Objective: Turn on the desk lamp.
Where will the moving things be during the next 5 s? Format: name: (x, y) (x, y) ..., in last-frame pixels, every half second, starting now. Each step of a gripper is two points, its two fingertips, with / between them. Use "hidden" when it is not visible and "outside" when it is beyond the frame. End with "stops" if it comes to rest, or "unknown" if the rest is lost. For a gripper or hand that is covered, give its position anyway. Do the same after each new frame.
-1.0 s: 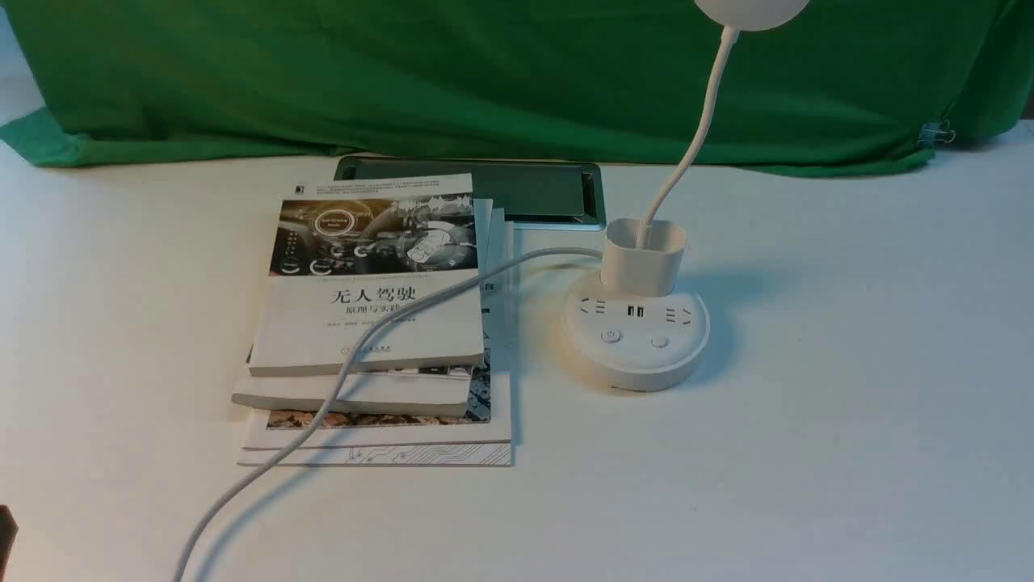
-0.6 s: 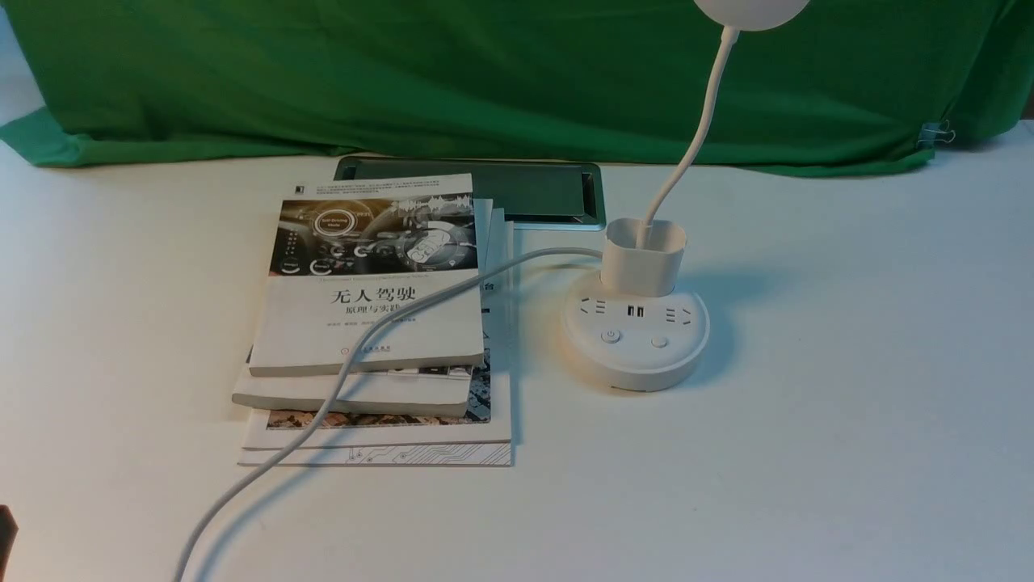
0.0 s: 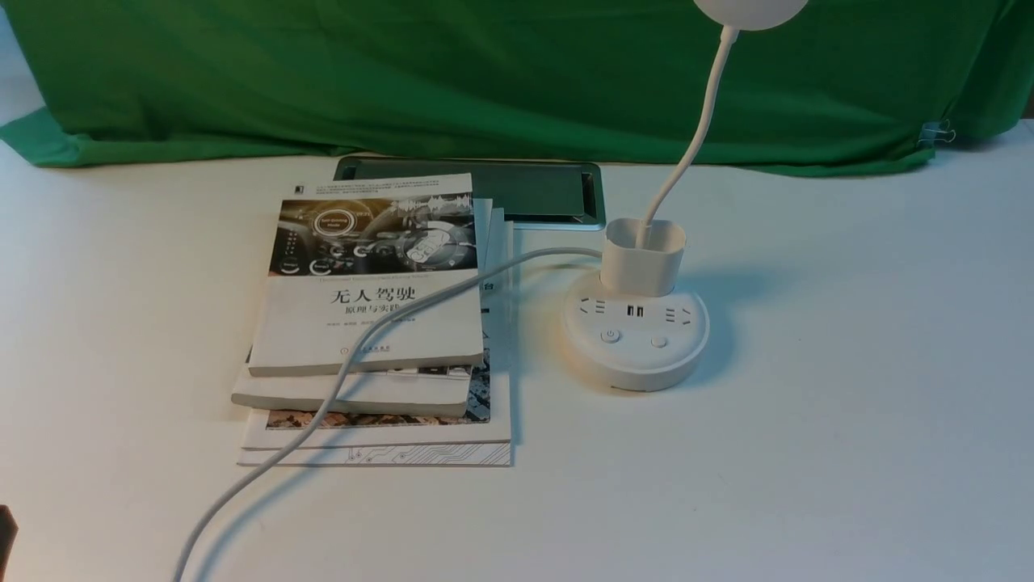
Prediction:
robot's right gripper: outside outside outside outside outside (740, 295)/(743, 293) (669, 306)/(672, 304) (659, 327)/(662, 325) (664, 332)/(667, 329) (670, 332)/(673, 330) (788, 241)/(795, 236)

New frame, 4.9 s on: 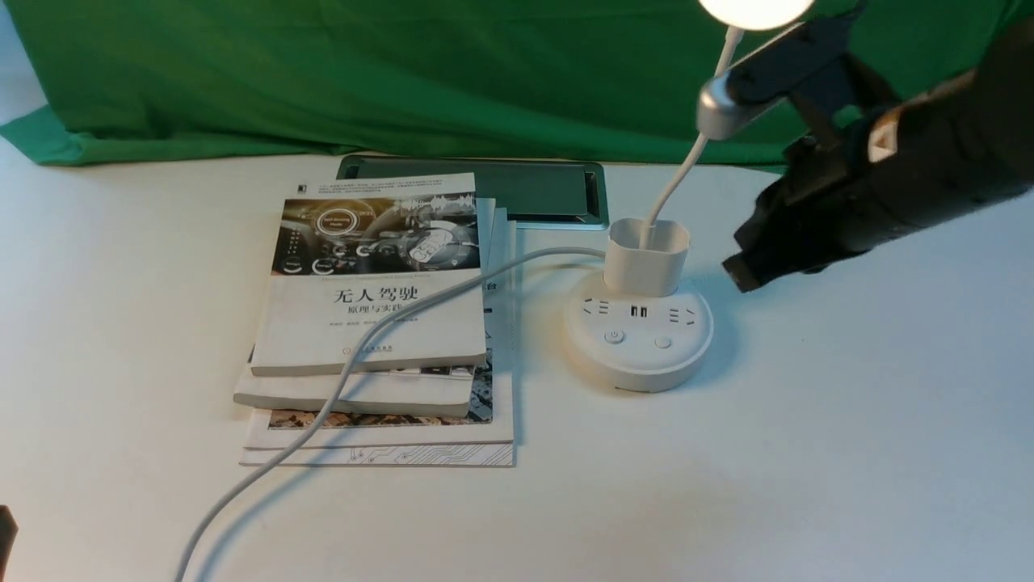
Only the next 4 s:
robot's right gripper: (754, 243)/(760, 238) (960, 242)/(973, 236) (1022, 272)/outside outside outside outside stops

